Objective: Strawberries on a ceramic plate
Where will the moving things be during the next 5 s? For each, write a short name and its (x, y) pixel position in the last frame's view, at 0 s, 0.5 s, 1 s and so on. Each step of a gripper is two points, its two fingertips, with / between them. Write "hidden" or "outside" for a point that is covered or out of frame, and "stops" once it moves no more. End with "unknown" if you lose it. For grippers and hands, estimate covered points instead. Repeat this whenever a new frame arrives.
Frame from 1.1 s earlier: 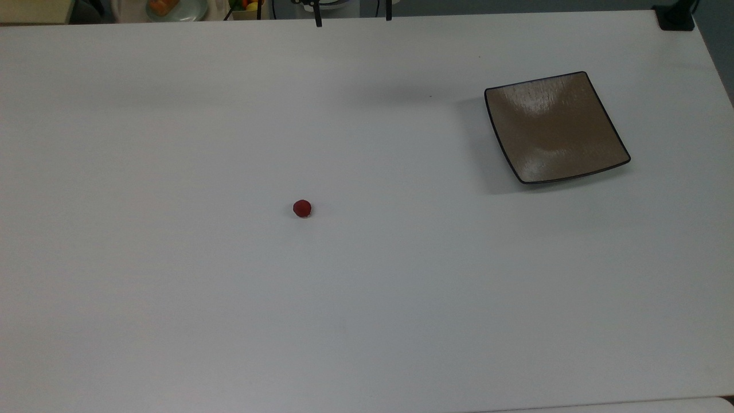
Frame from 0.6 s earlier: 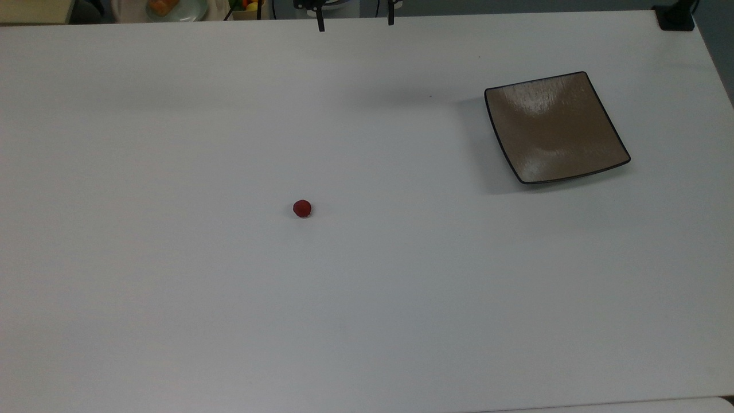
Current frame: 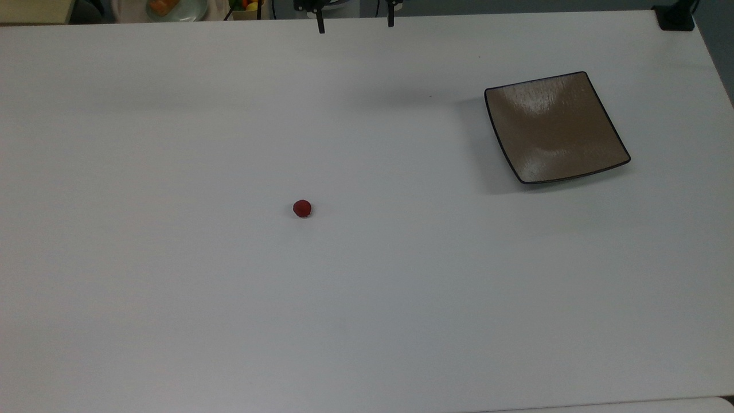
gripper: (325, 29)/(387, 24) (326, 36)/(386, 30) (314, 56)/(376, 53) (285, 110)/(345, 108) (278, 156)/(335, 155) (277, 186)/(331, 186) (281, 200)/(332, 200) (281, 215)/(329, 214) (289, 217)/(319, 213) (292, 214)/(314, 211) (293, 205)/(310, 203)

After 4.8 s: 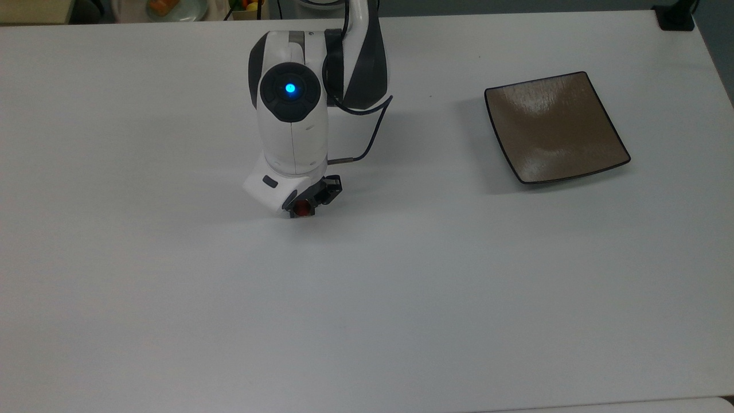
red strawberry: (303, 208) (296, 182) (296, 123) (358, 74) (435, 49) (505, 61) (541, 94) (553, 119) (554, 128) (558, 131) (560, 131)
gripper: (294, 212)/(311, 209) (288, 188)/(306, 186) (285, 128)/(306, 126) (346, 79)/(367, 74) (425, 58)/(445, 52) (494, 63)/(512, 59) (542, 105)/(559, 101) (544, 126)/(559, 123) (543, 131)/(564, 127) (531, 128)/(577, 119) (486, 78)/(539, 74)

